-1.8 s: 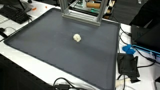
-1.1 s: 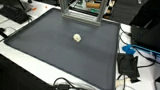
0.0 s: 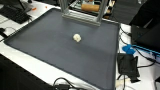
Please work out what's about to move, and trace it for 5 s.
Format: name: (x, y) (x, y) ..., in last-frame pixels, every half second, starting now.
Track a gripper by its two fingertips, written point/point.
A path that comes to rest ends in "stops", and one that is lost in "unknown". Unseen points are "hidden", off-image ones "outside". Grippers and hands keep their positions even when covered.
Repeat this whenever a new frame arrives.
wooden roller with handle: (90, 5) (89, 12) (89, 16) (86, 25) (81, 29) (77, 32) (78, 32) (79, 32) (78, 33) (75, 35) (75, 35)
black robot gripper: outside outside outside (82, 8)/(93, 9) (78, 13)/(87, 16) (74, 18)/(82, 22) (75, 19)/(82, 23) (76, 19)/(83, 23) (75, 20)/(83, 24) (72, 22)/(79, 26) (72, 22)/(80, 26)

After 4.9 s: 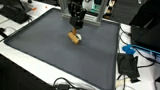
wooden roller with handle: (74, 35) (77, 34) (78, 33) (79, 31) (80, 31) (81, 32) (82, 34) (81, 33) stops
black robot gripper: (72, 22)/(79, 27) (74, 21)/(82, 24) (74, 20)/(83, 23) (75, 19)/(84, 21) (75, 19)/(85, 21) (76, 21)/(86, 21) (77, 22)/(87, 22) (76, 22)/(86, 21) stops

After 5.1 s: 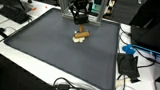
wooden roller with handle: (82, 32) (83, 34) (84, 37) (83, 34) (82, 32) (81, 30) (80, 30) (81, 31) (83, 35) (84, 38) (84, 36)
black robot gripper: (77, 22)/(86, 21) (78, 24)/(88, 22) (79, 26)/(89, 24) (78, 24)/(88, 22) (77, 22)/(87, 21) (76, 21)/(85, 19) (75, 20)/(85, 19) (76, 22)/(86, 20) (78, 24)/(88, 23) (79, 27)/(89, 25) (79, 25)/(90, 24)

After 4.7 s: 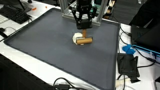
wooden roller with handle: (84, 38) (84, 35) (83, 25) (83, 16) (84, 9) (87, 5) (92, 3) (93, 3) (92, 3) (93, 4) (93, 4)
black robot gripper: (79, 27)/(90, 25) (79, 24)/(90, 23) (78, 11)/(89, 11) (77, 1)/(89, 2) outside outside outside outside outside outside outside

